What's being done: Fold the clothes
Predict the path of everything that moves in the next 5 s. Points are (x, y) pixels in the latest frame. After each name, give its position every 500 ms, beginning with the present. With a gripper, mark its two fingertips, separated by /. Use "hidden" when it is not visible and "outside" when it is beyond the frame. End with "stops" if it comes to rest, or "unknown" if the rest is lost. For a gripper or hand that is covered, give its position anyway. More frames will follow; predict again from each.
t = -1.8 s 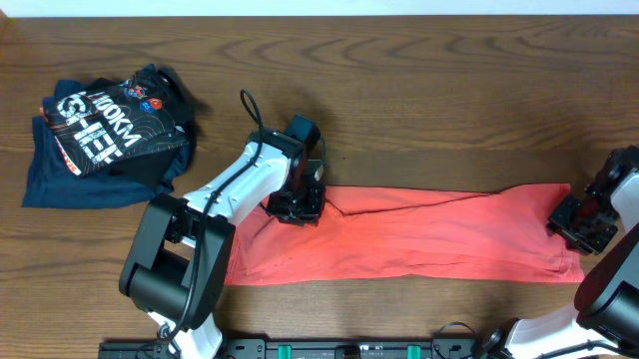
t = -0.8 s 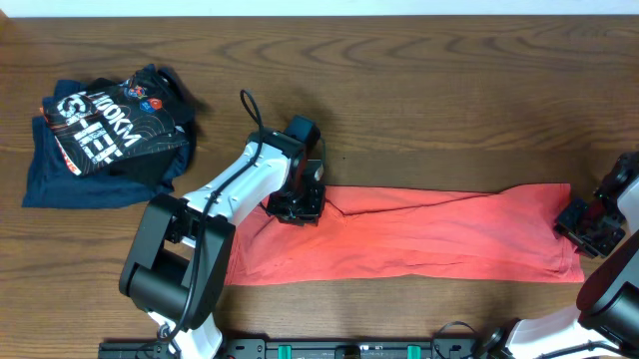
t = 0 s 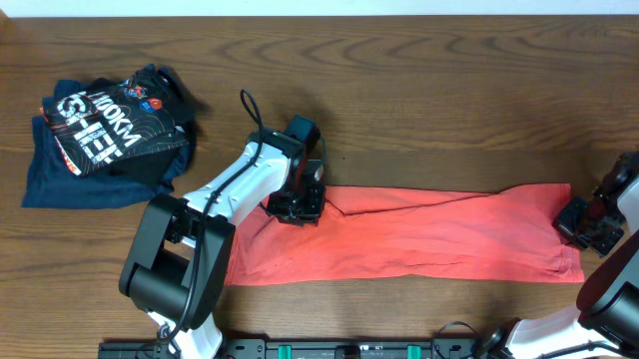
robot's right gripper: (566, 241)/(567, 242) (559, 239)/(572, 249) (557, 242)/(568, 250) (565, 245)/(567, 246) (563, 239)/(572, 246) (564, 238)/(572, 245) (563, 241)/(568, 246) (562, 250)/(562, 250) (582, 237)/(582, 237) (587, 242)/(590, 243) (583, 230)/(602, 243)

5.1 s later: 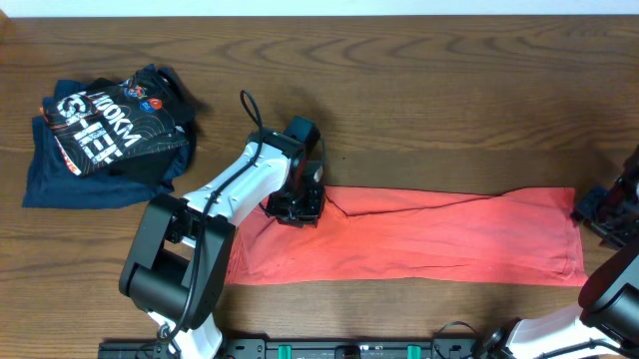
red t-shirt: (405, 236) (405, 236) (405, 236) (413, 232) (413, 231) (398, 232) (383, 232) stops
robot's left gripper: (308, 222)/(319, 223) (308, 221)/(320, 222) (309, 221)/(320, 221) (311, 221)/(321, 221) (319, 198)/(329, 199) stops
robot's right gripper: (577, 226)/(601, 243) (553, 237)/(580, 255) (555, 237)/(555, 237) (565, 226)/(565, 226) (585, 205)/(585, 205) (493, 197)/(493, 197) (434, 198)/(434, 198) (407, 212)/(419, 211) (429, 209)/(445, 207) (449, 206)/(462, 206) (423, 227)/(433, 226)

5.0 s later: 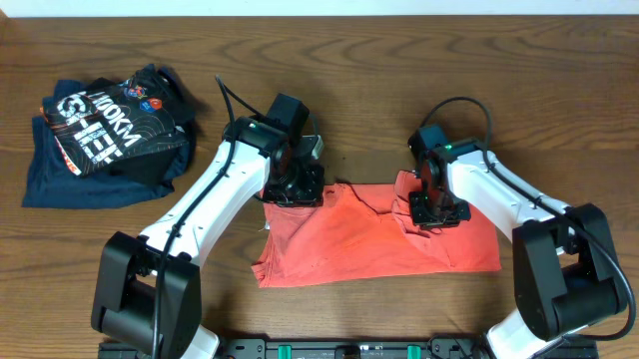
robot's right gripper: (423, 227)/(433, 226) (400, 250)/(410, 247) (405, 246)/(408, 245) (423, 214)/(438, 212) (412, 236)/(412, 236) (399, 240)/(402, 238) (405, 170)/(415, 169) (390, 203)/(401, 202) (391, 200)/(403, 199) (391, 219)/(404, 216) (394, 220)/(408, 218)

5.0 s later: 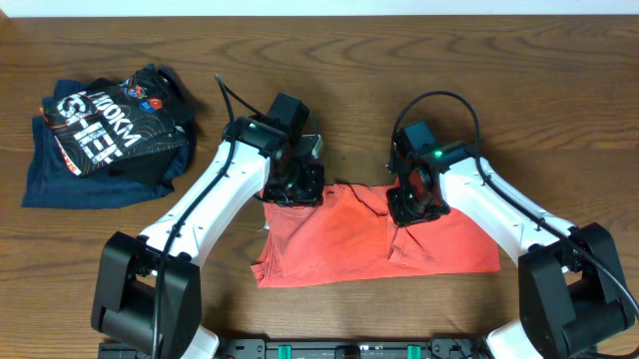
red t-shirt: (379, 230) (379, 230) (379, 230) (379, 230) (379, 230) (379, 230) (379, 230) (381, 230) (377, 231) (347, 223) (309, 201)
robot's left gripper: (315, 199)/(325, 200) (315, 199)/(325, 200) (315, 199)/(325, 200) (313, 198)/(323, 199) (313, 198)/(323, 199) (304, 204)/(325, 205) (277, 225)/(307, 226) (267, 234)/(300, 235) (294, 241)/(301, 241) (242, 201)/(244, 201) (243, 166)/(244, 166)
robot's right gripper: (394, 220)/(408, 218) (392, 224)/(398, 222) (396, 238)/(396, 238) (394, 253)/(394, 253) (376, 224)/(379, 223) (401, 207)/(409, 206) (453, 200)/(469, 202) stops

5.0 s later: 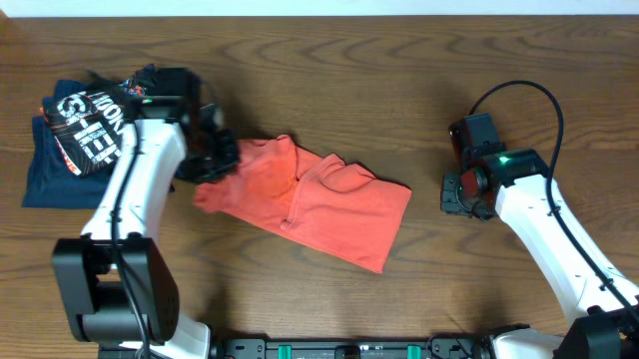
red t-shirt: (309, 201) (343, 213) stops
robot's left gripper: (243, 166)/(244, 166) (341, 197)/(342, 197) (368, 210)/(374, 212) (371, 213)/(384, 218) (289, 148)/(306, 149) (293, 166)/(309, 165) (319, 183)/(334, 183) (323, 193)/(338, 194) stops
robot's right gripper: (453, 201)/(470, 203) (453, 201)/(470, 203) (451, 202)/(468, 204) (443, 193)/(460, 195) (376, 195)/(395, 184) (367, 205)/(375, 199) (389, 203)/(403, 200) (419, 197)/(436, 199) (377, 193)/(400, 186) (402, 201)/(402, 201) (441, 196)/(448, 196)

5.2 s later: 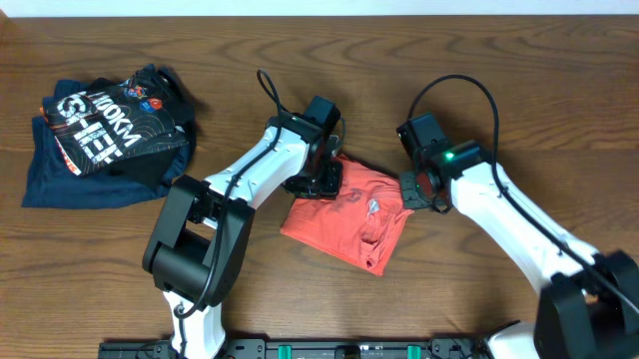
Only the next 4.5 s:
red t-shirt: (348, 212) (348, 212) (350, 212) (351, 212) (351, 212) (351, 213) (348, 219) (342, 229) (348, 228) (348, 228)
robot's left gripper: (323, 193)/(338, 194) (323, 193)/(338, 194) (323, 193)/(338, 194) (322, 194)/(337, 195) (320, 162)/(338, 164) (317, 153)/(335, 155) (313, 168)/(331, 170) (285, 214)/(304, 215) (287, 225)/(307, 225) (300, 163)/(336, 172)
robot's right gripper: (415, 194)/(424, 193) (388, 198)/(406, 191) (404, 192)/(404, 191) (441, 180)/(449, 179) (375, 198)/(384, 195) (360, 243)/(370, 238) (381, 263)/(393, 258) (392, 247)/(408, 245) (413, 209)/(431, 210) (420, 199)/(441, 199)

